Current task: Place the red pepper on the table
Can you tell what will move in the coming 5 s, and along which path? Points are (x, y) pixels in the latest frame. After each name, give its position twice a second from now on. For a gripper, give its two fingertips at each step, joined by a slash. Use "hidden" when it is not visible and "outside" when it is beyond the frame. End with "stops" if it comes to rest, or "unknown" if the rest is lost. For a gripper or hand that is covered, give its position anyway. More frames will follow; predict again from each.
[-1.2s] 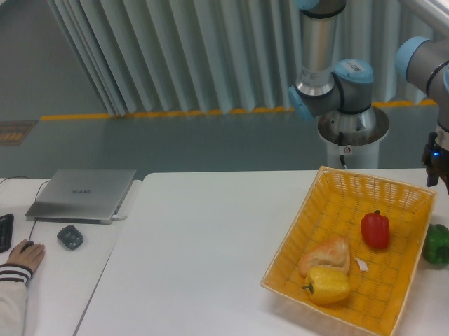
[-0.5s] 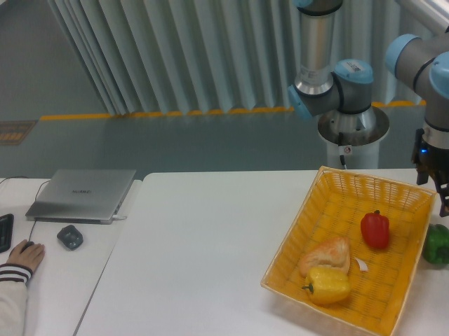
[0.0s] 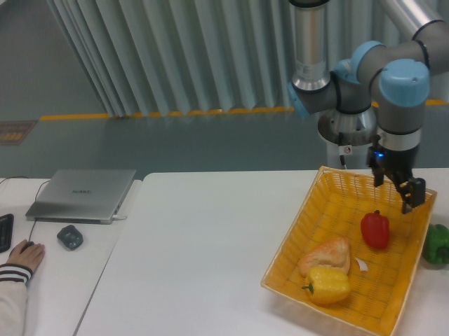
red bell pepper: (375, 230) (375, 230) (375, 230) (375, 230) (375, 230) (375, 230) (376, 230) (373, 229) (377, 217) (406, 192) hidden
gripper: (403, 213)/(376, 189) (389, 205)/(357, 186) (389, 214)/(352, 201) (392, 225)/(355, 212) (393, 230)/(357, 217) (396, 235)/(360, 222) (400, 238)/(365, 225) (391, 241)/(368, 232) (379, 221)/(357, 213) (418, 197)/(394, 188) outside

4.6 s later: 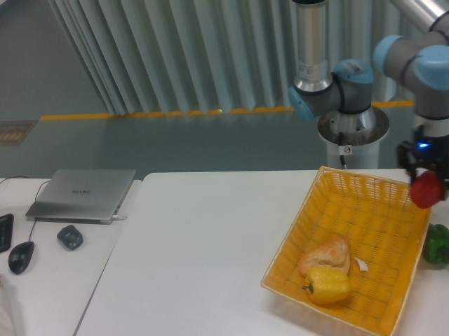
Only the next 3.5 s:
gripper: (438, 196)/(414, 186) outside outside outside outside outside outside outside

